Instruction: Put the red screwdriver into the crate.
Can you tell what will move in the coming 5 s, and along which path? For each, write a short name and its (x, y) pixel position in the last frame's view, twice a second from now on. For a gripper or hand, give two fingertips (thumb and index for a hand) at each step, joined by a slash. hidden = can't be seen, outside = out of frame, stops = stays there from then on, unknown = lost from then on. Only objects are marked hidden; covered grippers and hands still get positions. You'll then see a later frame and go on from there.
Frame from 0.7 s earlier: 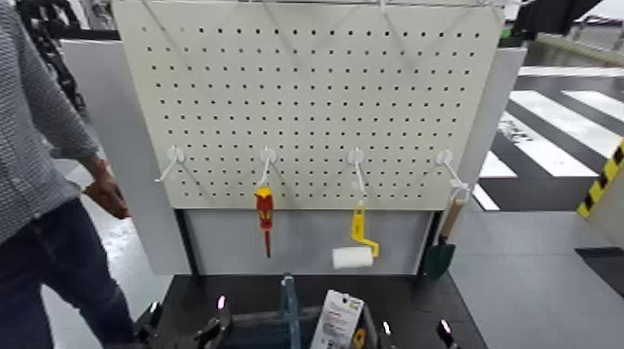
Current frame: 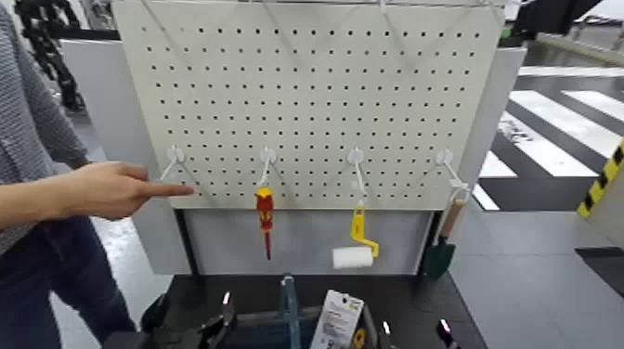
red screwdriver: (266, 218) (266, 218) (266, 218) (266, 219) (266, 219) (267, 221) (267, 222) (264, 221) (261, 221) (255, 230) (250, 255)
left gripper: (166, 294)/(228, 293) (184, 264)/(239, 272) (203, 234)/(250, 251) (223, 214)/(261, 235) (245, 210)/(272, 226) (260, 209)/(278, 220) (261, 212)/(276, 218) (257, 211)/(274, 218) (254, 211)/(271, 218) (248, 221)/(266, 229) (242, 248)/(261, 255)

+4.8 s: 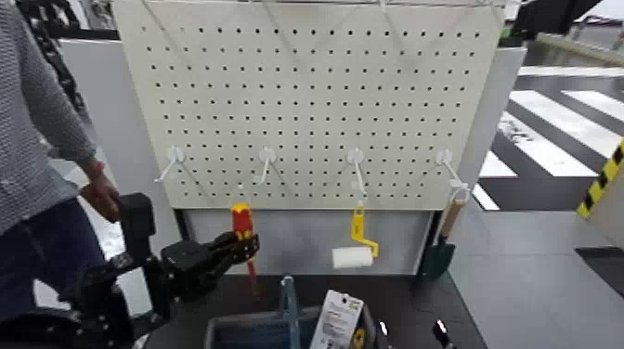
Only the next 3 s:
red screwdriver: (246, 242) (258, 274) (270, 306) (277, 325) hidden hidden hidden
left gripper: (238, 235)/(257, 241) (248, 269)/(268, 276) (259, 302)/(278, 311) (265, 321)/(283, 331) (264, 317)/(281, 331) (241, 291)/(269, 313) (207, 271)/(249, 287)
hand on the right: (119, 205)/(116, 221) (118, 203)/(113, 218) (117, 201)/(111, 215) (115, 201)/(107, 215) (110, 203)/(102, 217) (108, 204)/(101, 219) (110, 208)/(102, 223)

